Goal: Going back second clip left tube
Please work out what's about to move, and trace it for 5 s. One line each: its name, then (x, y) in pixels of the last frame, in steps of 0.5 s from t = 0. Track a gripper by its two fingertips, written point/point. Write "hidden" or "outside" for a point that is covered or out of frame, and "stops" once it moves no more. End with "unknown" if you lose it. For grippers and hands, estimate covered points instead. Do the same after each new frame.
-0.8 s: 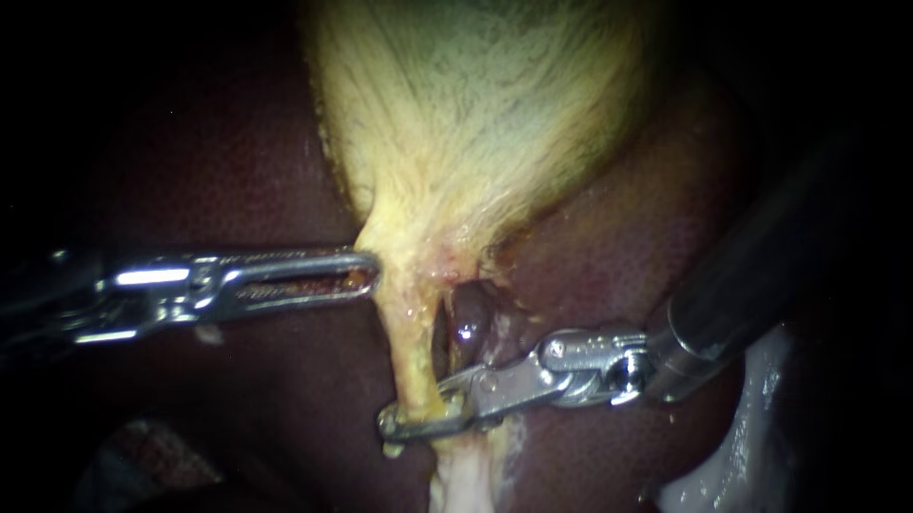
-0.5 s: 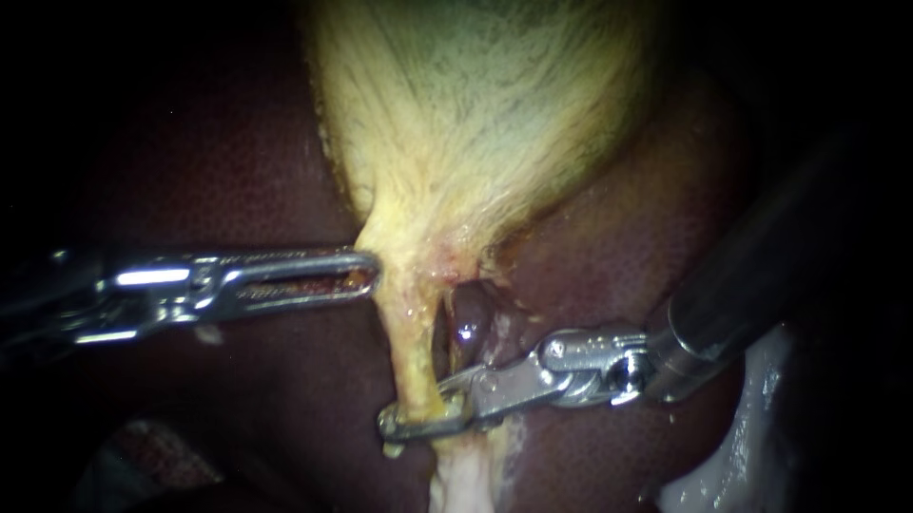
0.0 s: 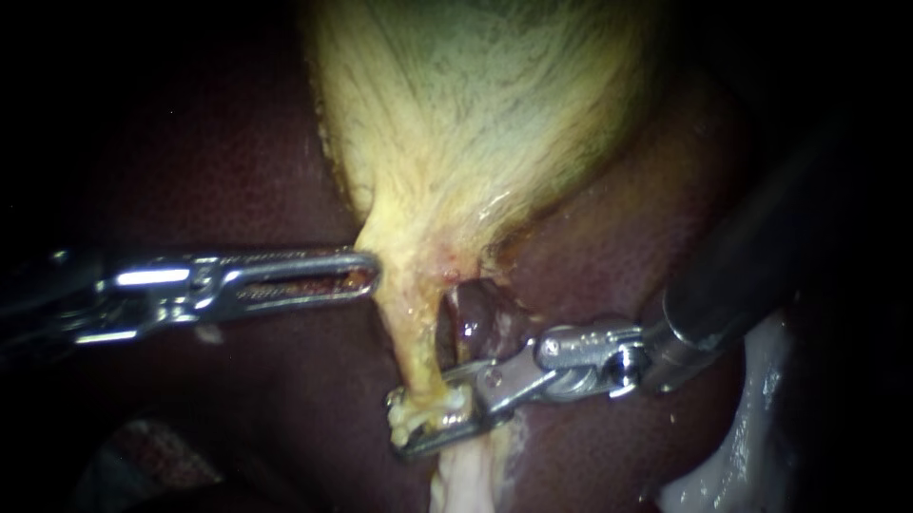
white surgical clip: (427, 412) (421, 399) (414, 391) (411, 396) (421, 408) (415, 413) (402, 402) (398, 393) (398, 391) (398, 389) (413, 395)
right gripper: (394, 398)/(395, 450) (389, 382)/(397, 450) (381, 372)/(395, 451) (377, 378)/(393, 458) (384, 390)/(399, 470) (378, 396)/(389, 475) (364, 386)/(376, 465) (359, 378)/(373, 456) (359, 376)/(374, 454) (358, 374)/(375, 452) (362, 359)/(380, 438)

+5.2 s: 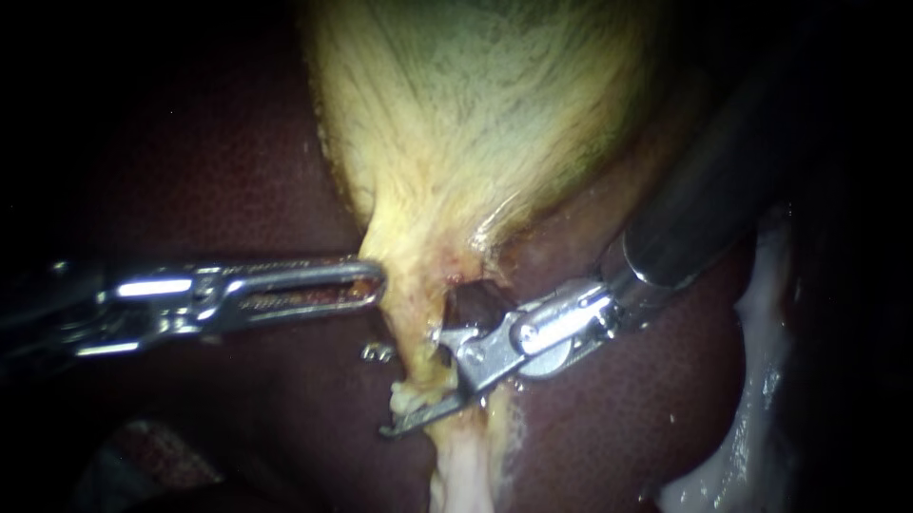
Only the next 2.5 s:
left gripper: (385, 278)/(382, 285) (383, 276)/(380, 283) (381, 275)/(378, 282) (380, 273)/(377, 280) (383, 267)/(380, 275) (399, 263)/(396, 270)
right gripper: (364, 352)/(382, 432) (422, 331)/(438, 413) (481, 309)/(494, 395) (532, 290)/(544, 379) (552, 281)/(567, 374) (561, 280)/(575, 375)

